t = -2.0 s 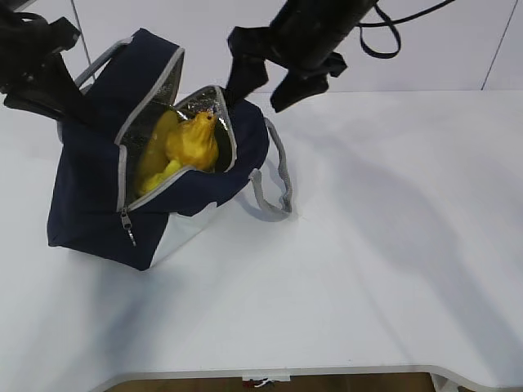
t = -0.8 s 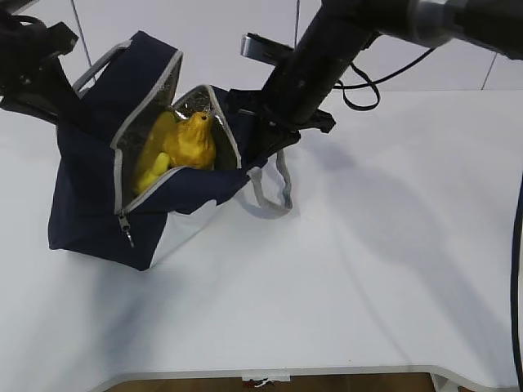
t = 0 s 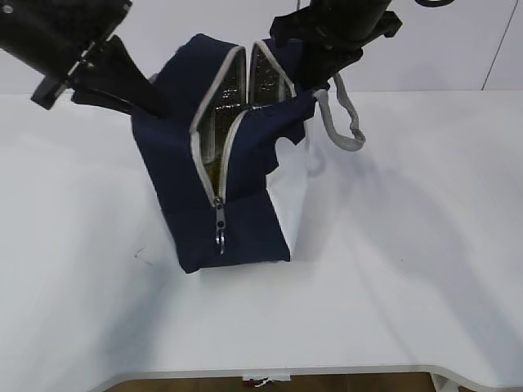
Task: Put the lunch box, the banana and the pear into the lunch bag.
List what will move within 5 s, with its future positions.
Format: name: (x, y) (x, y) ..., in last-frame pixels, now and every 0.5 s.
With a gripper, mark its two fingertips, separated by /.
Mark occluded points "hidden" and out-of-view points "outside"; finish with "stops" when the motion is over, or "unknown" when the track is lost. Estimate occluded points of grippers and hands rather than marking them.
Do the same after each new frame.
navy and white lunch bag: (233, 151) (255, 143) (257, 145) (259, 147) stops
robot's left gripper: (156, 110)/(156, 110) (220, 120)/(220, 120) (210, 135)/(229, 123) (158, 86)/(180, 80) (75, 96)/(99, 96) (61, 79)/(84, 79) stops
robot's right gripper: (307, 83)/(308, 82) (311, 83)/(313, 83) (282, 65)/(321, 63) (296, 73)/(338, 75) (304, 97)/(348, 93) (317, 174)/(361, 156) (301, 239)/(338, 214) (286, 260)/(322, 235) (249, 279)/(282, 256) (246, 262)/(279, 246) (242, 265)/(273, 250)

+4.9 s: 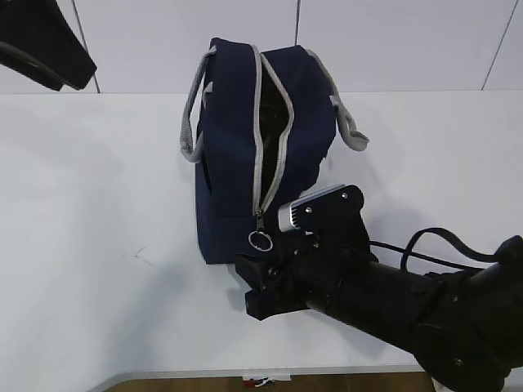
navy and white lunch bag: (261, 149) (262, 149) (264, 149) (262, 149) (264, 146) (259, 144) (251, 142) (242, 141) (236, 141) (232, 145) (226, 155)
robot's left gripper: (65, 79)/(84, 78) (65, 79)/(84, 78) (68, 78)/(87, 77) (69, 78)/(88, 77) (69, 82)/(88, 80) (60, 113)/(79, 115) (89, 195)/(103, 203) (134, 126)/(155, 135) (171, 135)/(195, 144) (187, 146)/(188, 147) (169, 164)/(169, 164)
robot's right gripper: (241, 264)/(274, 248) (245, 258)/(268, 247) (265, 247)/(269, 245) (260, 245)/(261, 245) (277, 226)/(278, 226) (266, 144)/(267, 144) (236, 91)/(238, 91) (219, 64)/(220, 64) (217, 66)/(218, 66) (216, 65)/(218, 65) (229, 51)/(230, 51)

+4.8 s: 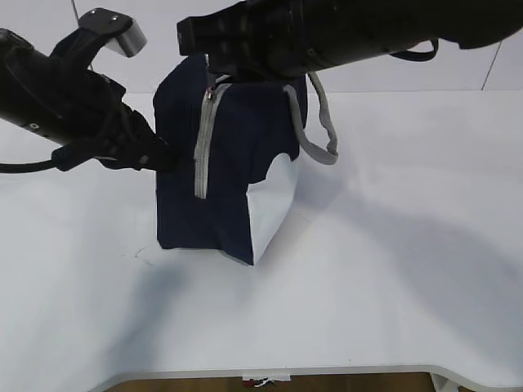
navy and white lunch bag: (227, 154) (225, 159) (216, 169) (198, 179) (189, 189) (183, 198) (178, 203) (173, 208) (166, 210) (156, 205) (151, 201)
robot's left gripper: (175, 162)/(175, 162) (166, 180)/(166, 180) (148, 183)/(148, 184) (129, 204)/(129, 204) (115, 215)/(115, 215) (106, 176)/(124, 188) (118, 78)/(151, 76) (154, 117)/(186, 112) (160, 123)/(162, 123) (155, 120)/(155, 120) (148, 106)/(148, 106)
robot's right gripper: (218, 60)/(220, 60) (263, 33)/(265, 33) (273, 28)/(274, 28) (257, 27)/(258, 27) (254, 52)/(255, 52) (243, 65)/(244, 66) (240, 66)/(241, 66) (239, 70)/(240, 71) (239, 71)/(240, 71) (239, 68)/(240, 68) (251, 56)/(252, 56)

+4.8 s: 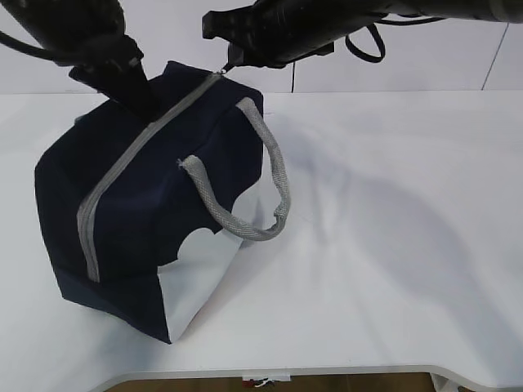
robot's left gripper: (151, 113)/(151, 113) (150, 100)/(150, 100) (147, 102)/(147, 102) (153, 119)/(153, 119) (134, 116)/(158, 123) (81, 91)/(113, 99) outside/(6, 97) outside outside stops
robot's right gripper: (239, 58)/(240, 58) (277, 86)/(278, 86) (277, 124)/(278, 124) (273, 100)/(292, 101) (296, 68)/(325, 65) (319, 65)/(349, 60) (412, 114)/(449, 105) outside outside stops

